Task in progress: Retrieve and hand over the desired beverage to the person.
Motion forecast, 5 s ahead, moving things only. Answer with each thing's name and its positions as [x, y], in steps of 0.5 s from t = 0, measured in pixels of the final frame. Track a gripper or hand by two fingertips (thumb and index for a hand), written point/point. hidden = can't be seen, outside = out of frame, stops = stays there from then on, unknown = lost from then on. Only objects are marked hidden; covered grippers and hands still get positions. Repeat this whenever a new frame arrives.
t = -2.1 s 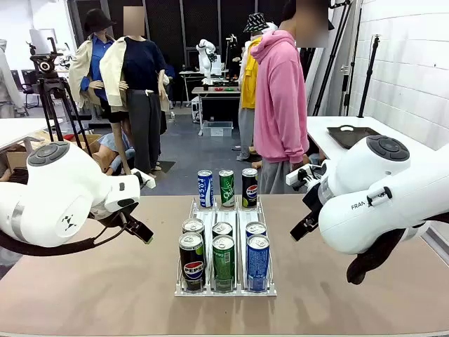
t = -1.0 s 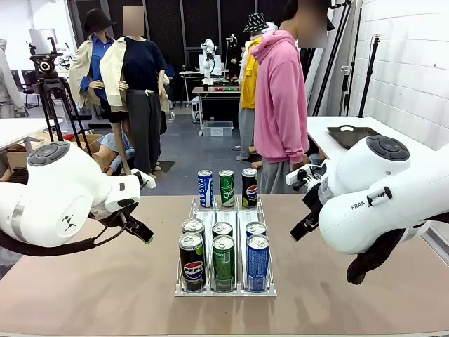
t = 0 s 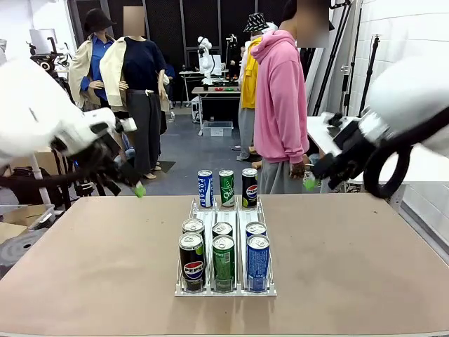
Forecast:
dark brown serving tray: [361, 138] [361, 138] [360, 135] [349, 123] [314, 123] [256, 134] [235, 157] [229, 160] stops
hand on the left: [304, 175]/[299, 181] [338, 144]/[335, 150] [369, 140]/[368, 148] [343, 125]/[345, 134] [279, 119]/[283, 131] [217, 124]/[208, 139] [201, 148]/[191, 160] [197, 152]/[185, 164] [195, 153]/[182, 165] [196, 152]/[182, 163] [190, 152]/[178, 168]
hand on the right: outside outside outside [347, 102]/[348, 113] [331, 102]/[336, 115] [286, 118]/[291, 133] [273, 140]/[277, 156] [267, 142]/[272, 159] [266, 147]/[270, 161] [269, 152]/[271, 162] [271, 156]/[272, 166]
robot's left gripper: [142, 196]/[120, 194] [104, 143]/[94, 159] [21, 138]/[22, 158] [26, 159]/[27, 177] [14, 163]/[20, 181] stops
robot's right gripper: [329, 188]/[307, 188] [344, 176]/[340, 156] [395, 194]/[405, 173] [405, 185]/[417, 164] [401, 182]/[412, 162] stops

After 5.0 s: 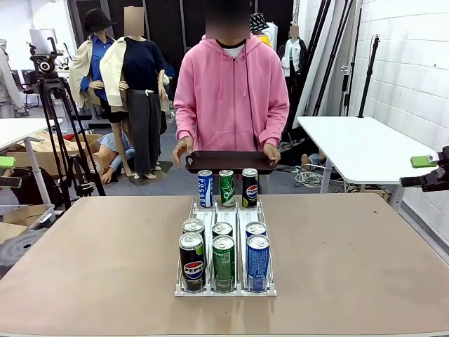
blue Pocari Sweat can: [206, 189] [206, 189] [205, 185] [204, 165] [202, 129] [200, 116] [199, 116] [199, 121] [201, 144] [203, 166] [205, 188]
hand on the left: [190, 152]/[178, 168] [208, 170]/[189, 188] [212, 176]/[196, 190] [211, 159]/[196, 175] [209, 126]/[195, 138] [208, 112]/[193, 118] [207, 112]/[192, 116] [207, 117]/[191, 120] [209, 138]/[193, 147] [211, 160]/[194, 173] [212, 180]/[196, 195]

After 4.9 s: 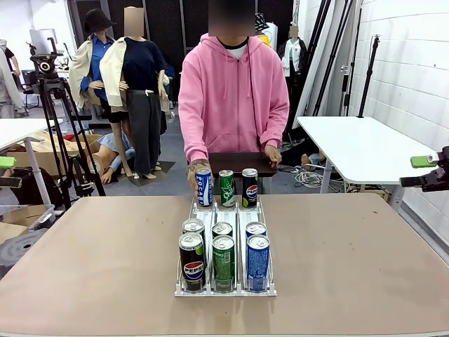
hand on the left: [212, 180]/[196, 195] [208, 175]/[194, 190] [191, 157]/[181, 169] [190, 155]/[180, 166] [192, 154]/[181, 164] stops
robot's right gripper: [401, 182]/[412, 163] [401, 182]/[412, 163] [400, 182]/[410, 163] [376, 173]/[383, 153] [344, 175]/[337, 160] [310, 189]/[292, 181] [292, 203]/[268, 204] [274, 220]/[248, 226] [272, 231]/[244, 241] [274, 237]/[245, 248] [272, 243]/[244, 254]

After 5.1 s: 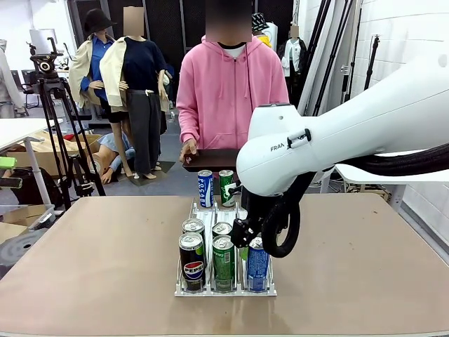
dark brown serving tray: [229, 160] [229, 160] [229, 160] [229, 160] [229, 161] [230, 161] [230, 161] [230, 161] [231, 160] [231, 158] [231, 148]
blue Pocari Sweat can: [257, 263] [260, 263] [260, 263] [262, 250] [264, 238] [278, 222] [310, 202] [358, 199] [385, 204] stops
hand on the left: [194, 153]/[182, 163] [194, 153]/[182, 163] [194, 153]/[182, 163] [194, 153]/[182, 163] [194, 153]/[182, 163] [195, 153]/[182, 164] [195, 153]/[183, 164] [196, 153]/[183, 163] [196, 152]/[184, 163] [196, 150]/[183, 161] [193, 138]/[179, 149]
hand on the right: outside outside outside outside outside outside [272, 152]/[274, 163] [273, 152]/[275, 163] [273, 152]/[275, 163] [274, 150]/[276, 161] [277, 138]/[281, 151]
robot's right gripper: [272, 245]/[243, 256] [269, 248]/[248, 257] [266, 249]/[250, 257] [266, 249]/[250, 257] [267, 240]/[250, 248] [277, 193]/[258, 201] [297, 178]/[279, 185] [369, 186]/[351, 192] [393, 189]/[375, 195] stops

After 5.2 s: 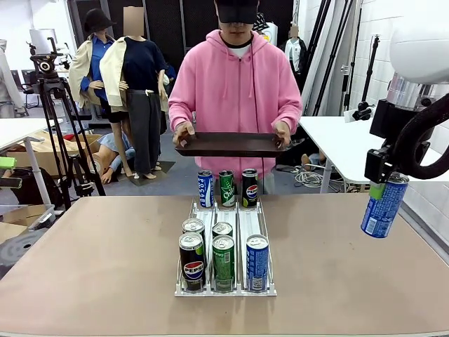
dark brown serving tray: [231, 145] [233, 152] [228, 171] [229, 187] stops
blue Pocari Sweat can: [384, 205] [384, 205] [384, 205] [372, 173] [333, 145] [300, 137] [272, 144] [252, 152] [248, 163] stops
hand on the left: [192, 133]/[177, 145] [184, 138]/[166, 150] [170, 161]/[149, 175] [151, 176]/[147, 188] [152, 177]/[147, 190] [150, 178]/[146, 190] stops
hand on the right: [279, 133]/[283, 147] [293, 143]/[297, 157] [297, 158]/[306, 171] [300, 176]/[307, 186] [299, 175]/[306, 185] [300, 176]/[306, 186] stops
robot's right gripper: [393, 190]/[375, 196] [393, 190]/[375, 196] [393, 190]/[375, 196] [381, 159]/[363, 166] [341, 131]/[325, 138] [303, 124]/[289, 131] [271, 131]/[258, 136] [256, 141]/[244, 146] [253, 152]/[240, 157] [252, 153]/[239, 158] [254, 144]/[239, 150]

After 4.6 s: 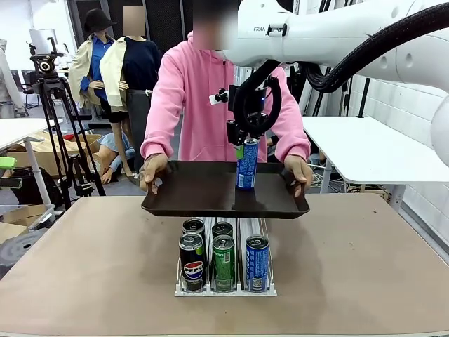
dark brown serving tray: [226, 190] [227, 188] [227, 187] [227, 186] [227, 186] [226, 186] [227, 178] [229, 156] [234, 135] [236, 144] [232, 163]
blue Pocari Sweat can: [247, 164] [247, 162] [247, 161] [247, 161] [247, 161] [246, 160] [246, 154] [247, 134] [248, 117] [249, 129] [244, 150]
hand on the left: [149, 180]/[144, 190] [149, 179]/[145, 189] [149, 178]/[145, 188] [150, 177]/[146, 188] [150, 177]/[146, 187] [150, 177]/[146, 187] [151, 170]/[147, 181] [159, 147]/[154, 159] [176, 127]/[172, 137] [191, 137]/[186, 146] [196, 156]/[179, 169]
hand on the right: [300, 180]/[307, 190] [301, 178]/[308, 188] [301, 176]/[308, 187] [301, 176]/[308, 187] [300, 176]/[307, 187] [300, 176]/[307, 186] [299, 168]/[306, 179] [296, 145]/[302, 158] [288, 128]/[293, 138] [281, 140]/[286, 148] [274, 163]/[278, 168]
robot's right gripper: [252, 153]/[239, 157] [256, 139]/[238, 146] [267, 118]/[245, 125] [271, 117]/[249, 125] [270, 117]/[248, 125] [270, 117]/[248, 125] [279, 115]/[257, 116] [318, 119]/[299, 107] [350, 155]/[340, 133] [371, 160]/[370, 135] [378, 176]/[381, 148]

